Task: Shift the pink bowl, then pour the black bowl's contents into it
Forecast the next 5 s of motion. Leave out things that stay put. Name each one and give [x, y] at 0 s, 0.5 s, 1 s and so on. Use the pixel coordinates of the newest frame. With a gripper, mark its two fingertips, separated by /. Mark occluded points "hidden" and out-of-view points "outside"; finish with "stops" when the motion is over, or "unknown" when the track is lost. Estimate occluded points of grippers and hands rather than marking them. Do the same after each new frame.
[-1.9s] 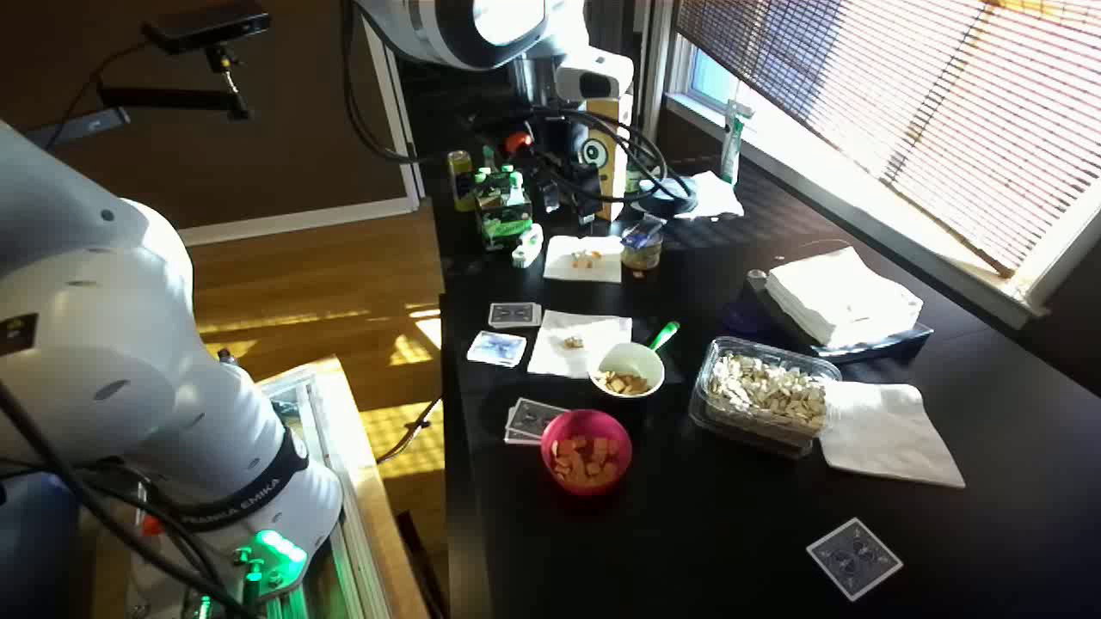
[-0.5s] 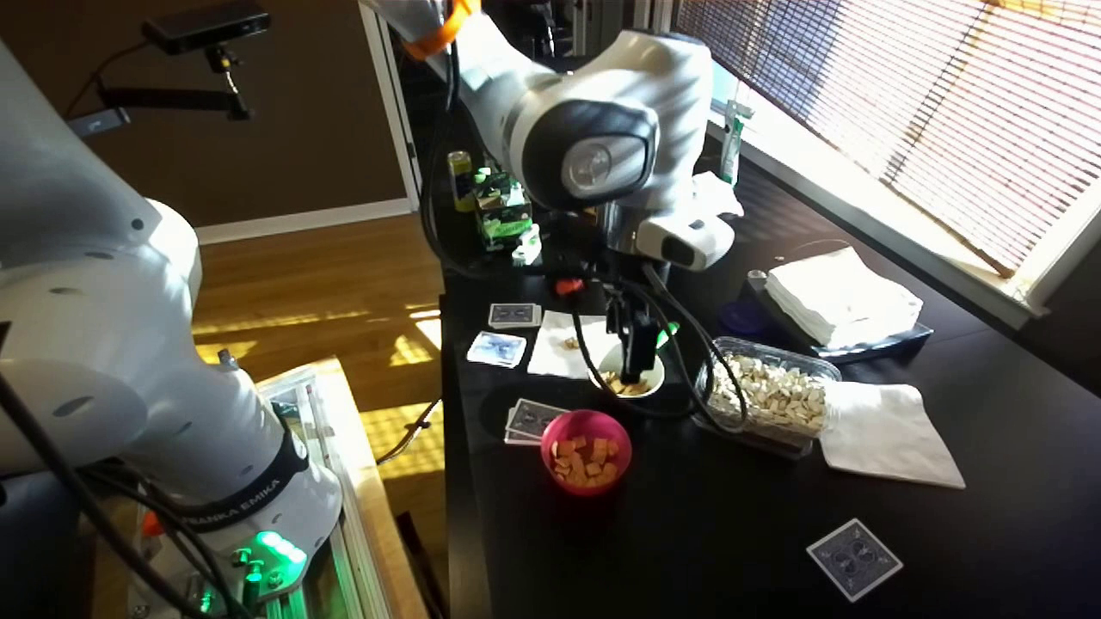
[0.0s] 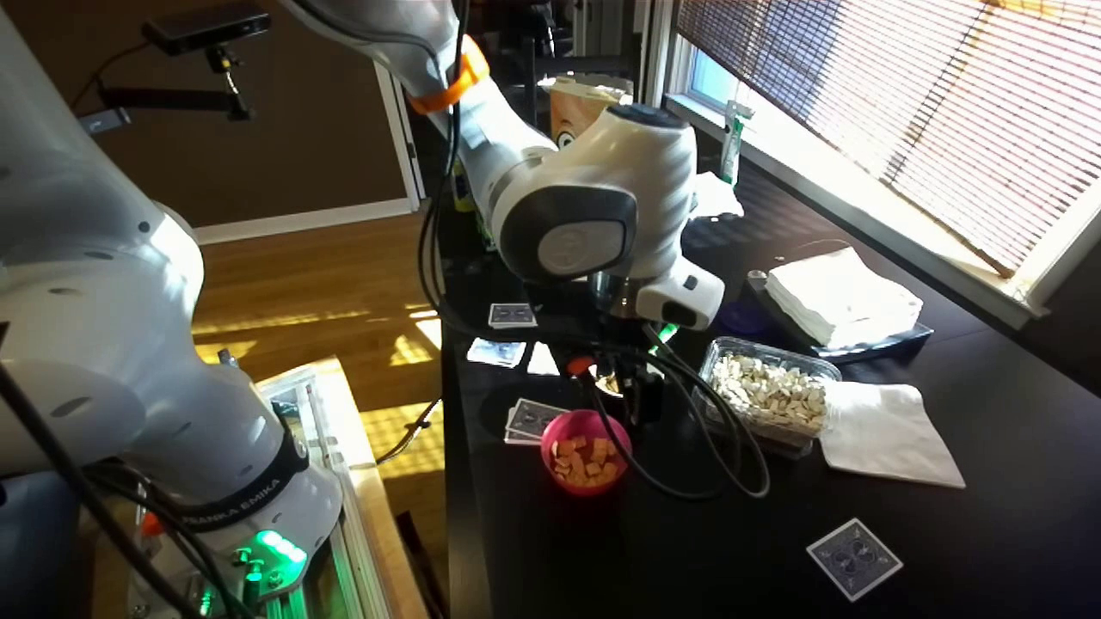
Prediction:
pink bowl: [587, 452] [587, 452] [587, 452] [587, 452] [587, 452] [587, 452] hidden hidden [581, 460] [554, 434] [557, 374]
gripper: [635, 426]/[608, 377] [622, 461]/[596, 409] [620, 476]/[591, 423] [623, 502]/[594, 444] [619, 502]/[598, 454] [620, 491]/[609, 464] [620, 478]/[619, 475] [623, 485]/[621, 482] [610, 495]/[609, 492] [582, 467]/[581, 464] [580, 412]/[578, 410]

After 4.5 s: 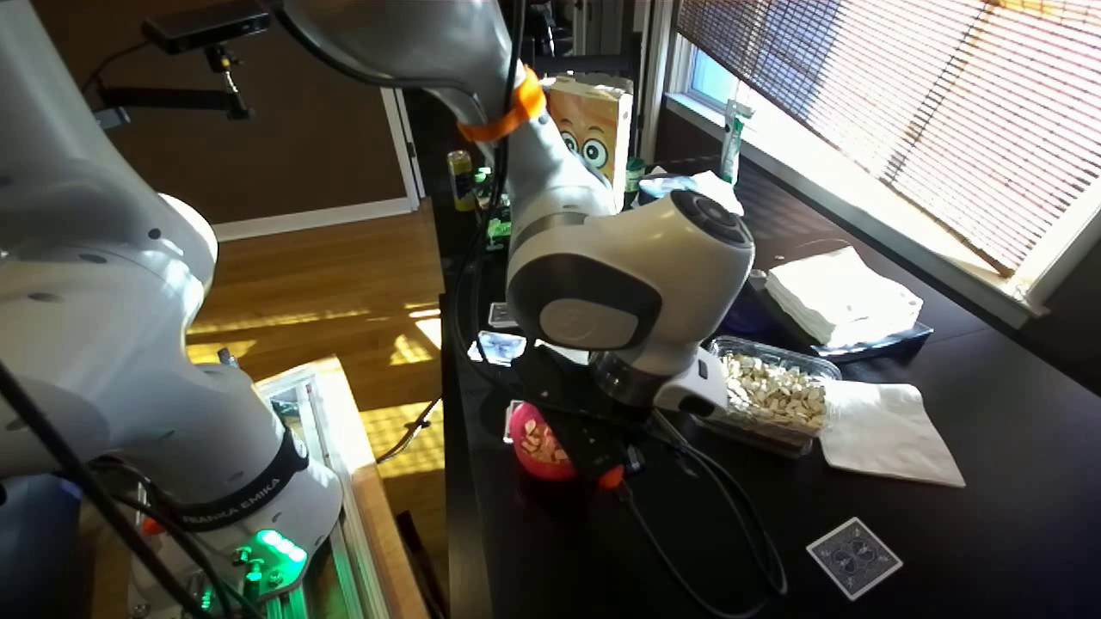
pink bowl: [554, 438] [557, 378] [560, 317] [565, 266] [581, 260] [591, 269] [605, 274] [609, 281] [611, 287] stops
gripper: [583, 470]/[581, 468] [579, 417]/[578, 415] [584, 330]/[582, 329] [597, 278]/[596, 277] [609, 271]/[607, 270] [618, 280]/[616, 279] [631, 286]/[630, 285] [641, 288]/[639, 287] [644, 297]/[643, 296] [653, 300]/[636, 292] [684, 306]/[644, 285]

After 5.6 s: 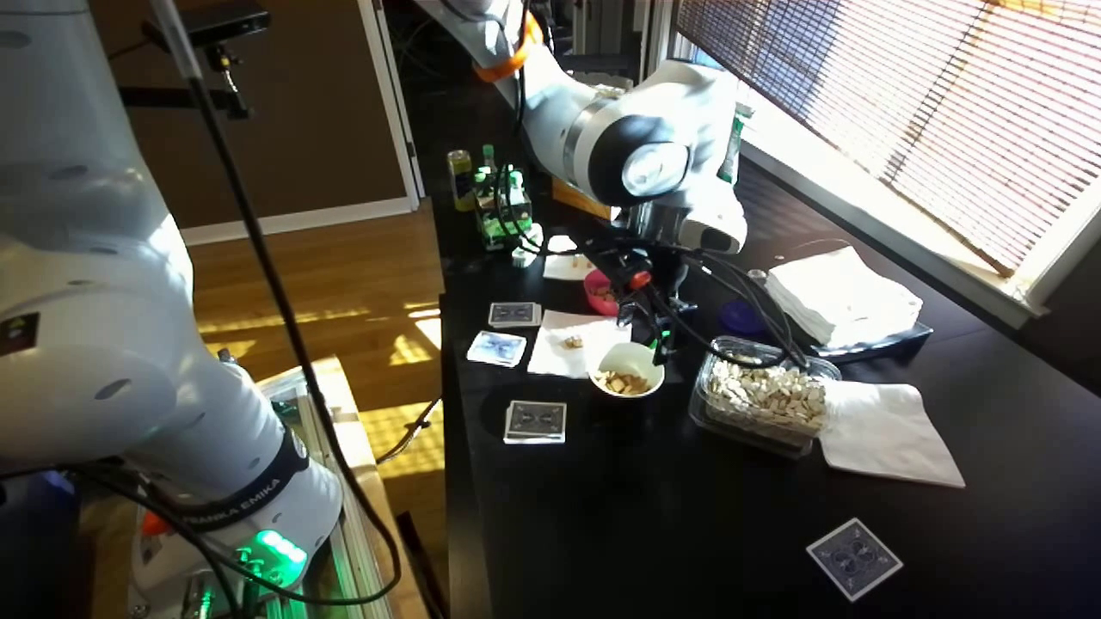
black bowl with white interior: [626, 375] [626, 375] [626, 375] [626, 375] [626, 375] [629, 374] [636, 371] [641, 368] [642, 368] [638, 365] [626, 344]
gripper: [661, 363]/[628, 328] [659, 393]/[632, 351] [659, 401]/[635, 356] [662, 399]/[637, 360] [660, 400]/[645, 377] [662, 402]/[644, 374] [655, 394]/[652, 389] [658, 390]/[656, 387] [657, 390]/[655, 386] [654, 386]/[652, 382] [646, 378]/[644, 374]

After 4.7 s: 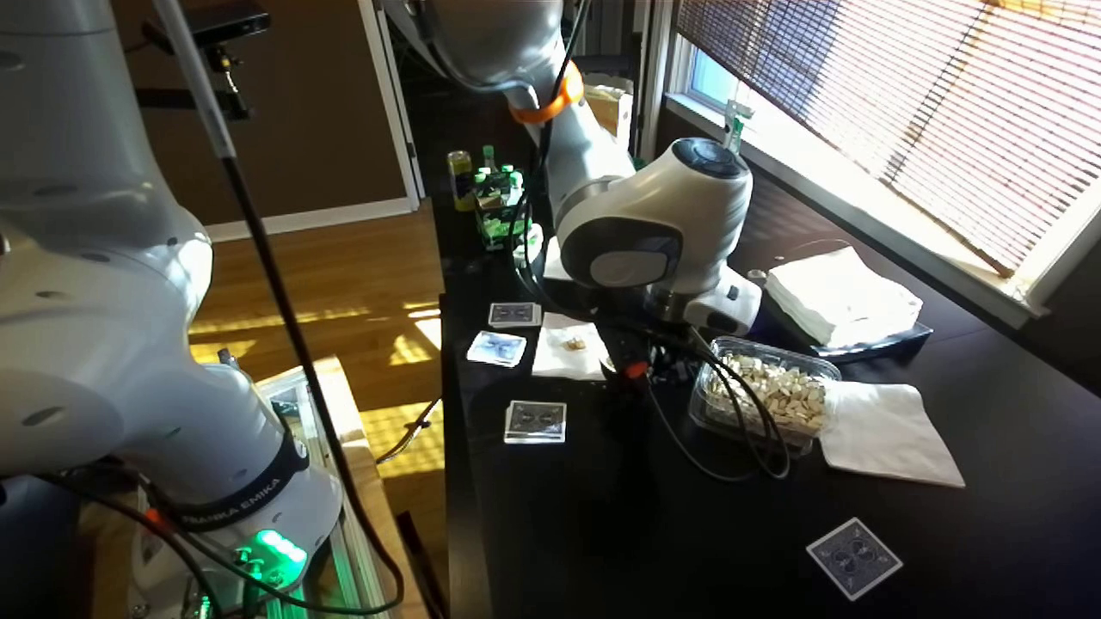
black bowl with white interior: [635, 363] [619, 328] [603, 277] [591, 246] [592, 244] [594, 239] [596, 235] [598, 233] stops
gripper: [654, 386]/[652, 382] [639, 359]/[637, 355] [622, 294]/[620, 291] [610, 260]/[608, 257] [614, 263]/[612, 259] [622, 244]/[620, 241] [628, 224]/[624, 221] [627, 227]/[624, 225] [631, 223]/[628, 220] [632, 216]/[628, 214] [625, 225]/[621, 224]

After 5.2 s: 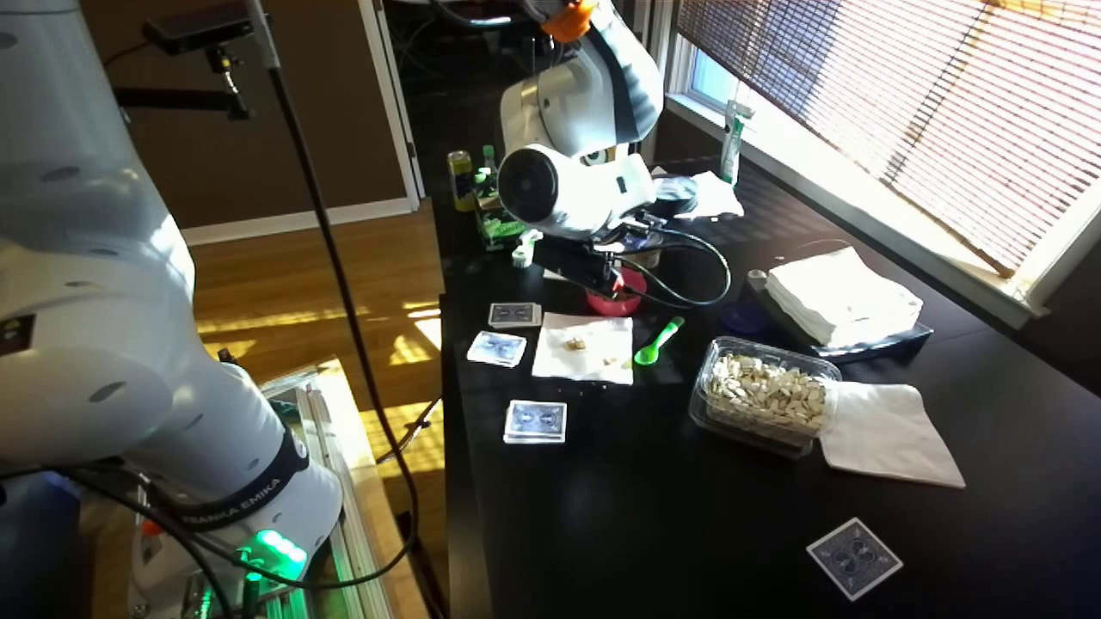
gripper: [628, 226]/[625, 225] [646, 227]/[642, 226] [644, 229]/[640, 228] [647, 222]/[643, 221] [659, 212]/[655, 211] [654, 205]/[649, 204] [652, 210]/[648, 209] [653, 215]/[649, 214] [652, 204]/[648, 203] stops

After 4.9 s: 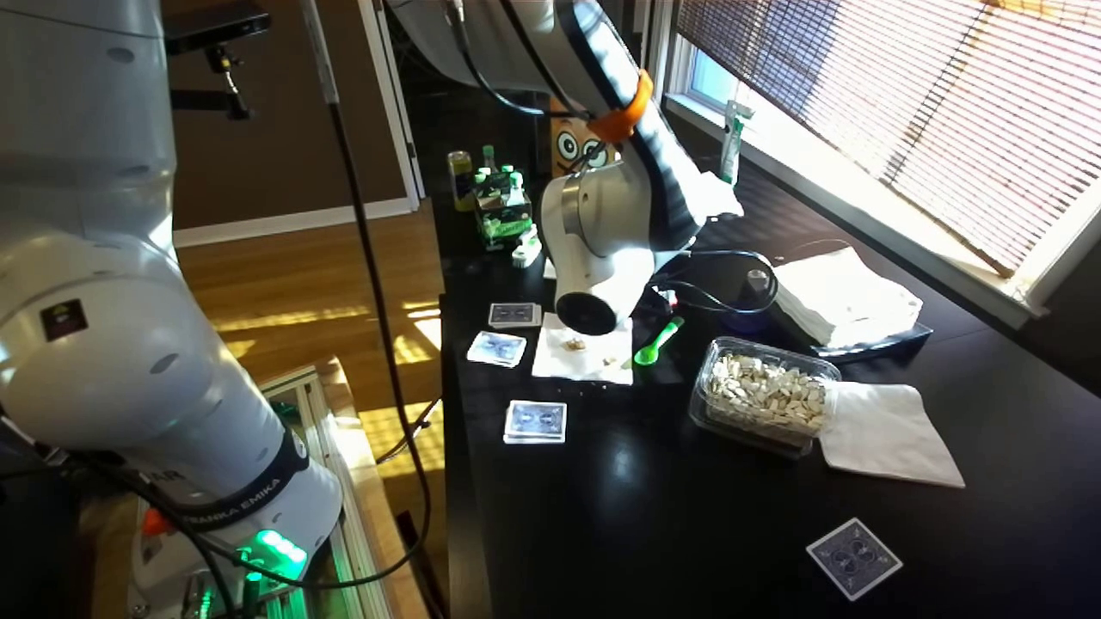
gripper: [660, 199]/[656, 198] [656, 199]/[651, 199] [656, 193]/[652, 192] [655, 190]/[650, 190] [655, 191]/[651, 190] [654, 191]/[650, 190] [652, 192]/[648, 192] [648, 202]/[644, 202] [646, 219]/[641, 218] [646, 235]/[642, 234] [652, 253]/[648, 252]

